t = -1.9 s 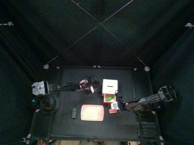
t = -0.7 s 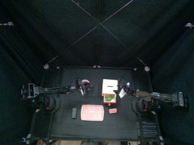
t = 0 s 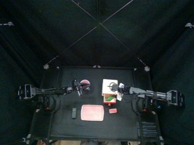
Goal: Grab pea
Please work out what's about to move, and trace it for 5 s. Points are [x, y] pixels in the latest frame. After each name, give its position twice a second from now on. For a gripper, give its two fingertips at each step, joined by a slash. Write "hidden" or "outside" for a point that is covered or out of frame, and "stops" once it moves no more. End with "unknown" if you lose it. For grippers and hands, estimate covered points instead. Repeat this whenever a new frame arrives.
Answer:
white box with slot: [110, 87] [110, 87] [110, 87] [110, 87] [110, 87] [109, 86] [109, 85] [108, 84] [108, 83] stops
robot's right gripper: [112, 96]/[113, 89] [111, 99]/[111, 92] [111, 100]/[110, 94] [111, 101]/[110, 95] [111, 101]/[109, 96] [109, 101]/[108, 95] [109, 100]/[107, 95] [109, 100]/[107, 95] [110, 97]/[107, 92] stops

